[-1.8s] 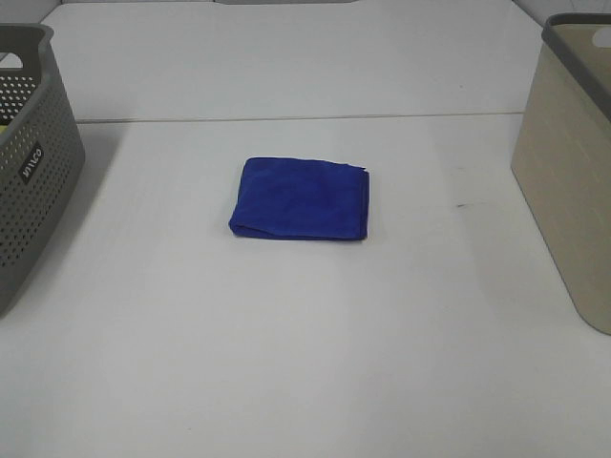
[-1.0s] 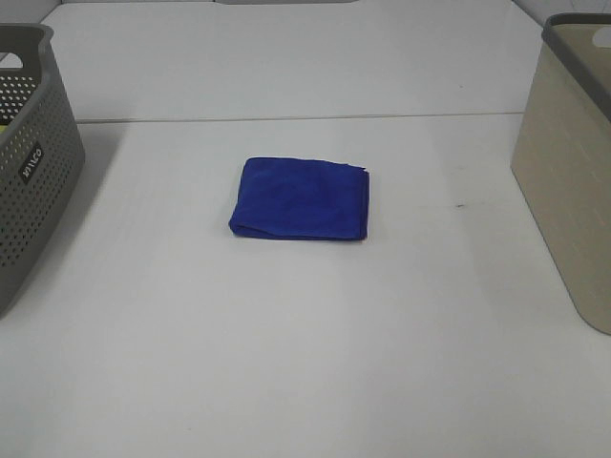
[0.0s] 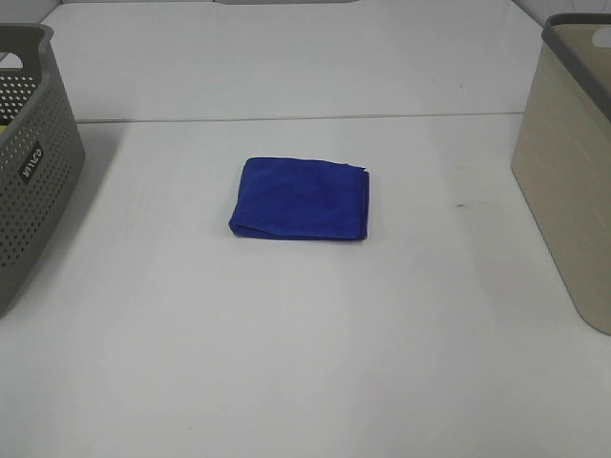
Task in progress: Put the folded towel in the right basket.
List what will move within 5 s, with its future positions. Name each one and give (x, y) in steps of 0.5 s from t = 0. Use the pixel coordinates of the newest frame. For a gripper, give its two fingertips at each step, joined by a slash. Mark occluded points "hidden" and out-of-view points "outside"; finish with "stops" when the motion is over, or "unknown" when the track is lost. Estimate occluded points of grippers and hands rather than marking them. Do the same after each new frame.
folded blue towel: (302, 199) (302, 199) (302, 199) (302, 199) (302, 199) (302, 199) (302, 199) (302, 199) (300, 199) (309, 172) (328, 115)
black robot gripper: outside outside outside outside outside outside (393, 85)/(468, 114) (345, 161)/(404, 191) (317, 170)/(372, 197) (307, 147)/(349, 167) (318, 88)/(336, 97)

